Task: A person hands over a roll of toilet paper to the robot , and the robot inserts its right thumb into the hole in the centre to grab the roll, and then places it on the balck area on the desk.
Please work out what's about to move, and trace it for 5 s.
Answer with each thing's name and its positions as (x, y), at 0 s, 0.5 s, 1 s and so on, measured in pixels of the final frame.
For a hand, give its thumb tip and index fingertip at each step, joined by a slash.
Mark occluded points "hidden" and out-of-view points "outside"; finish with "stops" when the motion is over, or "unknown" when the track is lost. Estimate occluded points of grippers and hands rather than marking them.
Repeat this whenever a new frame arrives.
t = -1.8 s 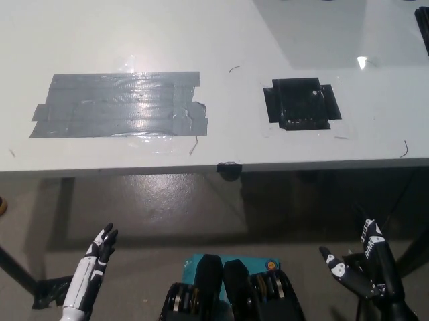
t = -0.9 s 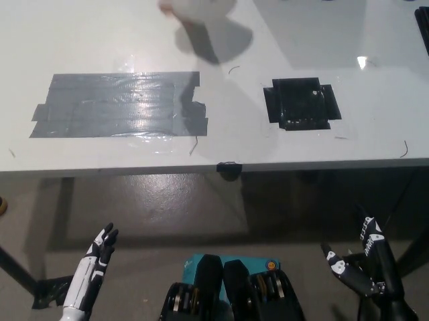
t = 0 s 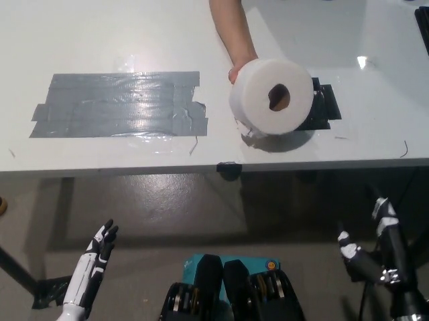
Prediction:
white toilet paper roll: (271, 97) (273, 96) (267, 91) (272, 89) (276, 86) (276, 92) (277, 84) (277, 89) (263, 92) (252, 91) (250, 26)
left robot hand: (113, 245)/(111, 220) (113, 244)/(111, 219) (113, 237)/(111, 212) (112, 237)/(111, 212) (112, 237)/(111, 211) (113, 237)/(111, 211) (113, 237)/(111, 211) (114, 236)/(113, 211) (115, 236)/(113, 211) (114, 229)/(113, 204) (114, 228)/(113, 203)
right robot hand: (340, 224)/(369, 185) (364, 158)/(416, 71) (333, 91)/(350, 0) (307, 96)/(310, 10) (283, 100)/(274, 21) (281, 101)/(267, 26) (282, 94)/(268, 13) (286, 98)/(266, 31) (267, 94)/(242, 41) (257, 98)/(239, 37) (271, 30)/(263, 6)
human hand: (232, 82)/(255, 126) (233, 81)/(258, 126) (226, 75)/(252, 122) (229, 74)/(256, 122) (232, 72)/(259, 121) (232, 78)/(259, 125) (233, 72)/(260, 120) (235, 76)/(261, 124) (219, 88)/(251, 126) (213, 76)/(233, 122) (219, 83)/(230, 100)

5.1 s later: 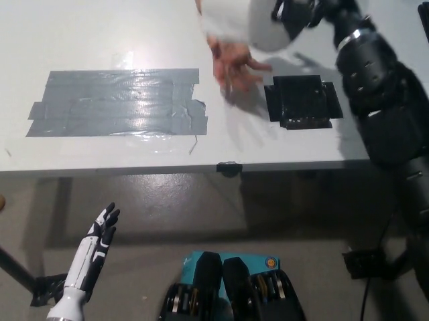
white toilet paper roll: (249, 13) hidden (349, 0) (335, 21) (319, 69) (310, 94) (303, 95) (299, 95) (284, 82) (274, 74) (274, 74)
left robot hand: (114, 228)/(113, 203) (115, 227)/(114, 203) (115, 229)/(115, 204) (114, 230)/(114, 205) (114, 230)/(114, 205) (114, 230)/(114, 205) (114, 230)/(114, 206) (114, 229)/(114, 205) (114, 228)/(114, 204) (115, 226)/(115, 202) (117, 216)/(116, 192)
right robot hand: (273, 16)/(268, 0) outside (369, 0)/(362, 0) (354, 29)/(359, 0) (337, 80)/(340, 25) (325, 105)/(324, 45) (314, 105)/(307, 52) (307, 103)/(297, 54) (307, 74)/(294, 37) (316, 37)/(315, 0) (335, 31)/(359, 0)

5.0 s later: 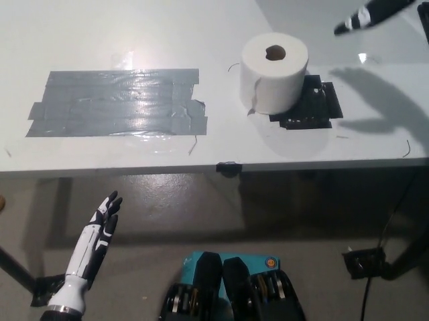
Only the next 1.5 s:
left robot hand: (117, 216)/(116, 192) (117, 218)/(117, 194) (117, 221)/(117, 196) (116, 228)/(115, 204)
right robot hand: (335, 31)/(359, 0) (320, 170)/(326, 94) (314, 247)/(336, 151) (311, 248)/(345, 182)

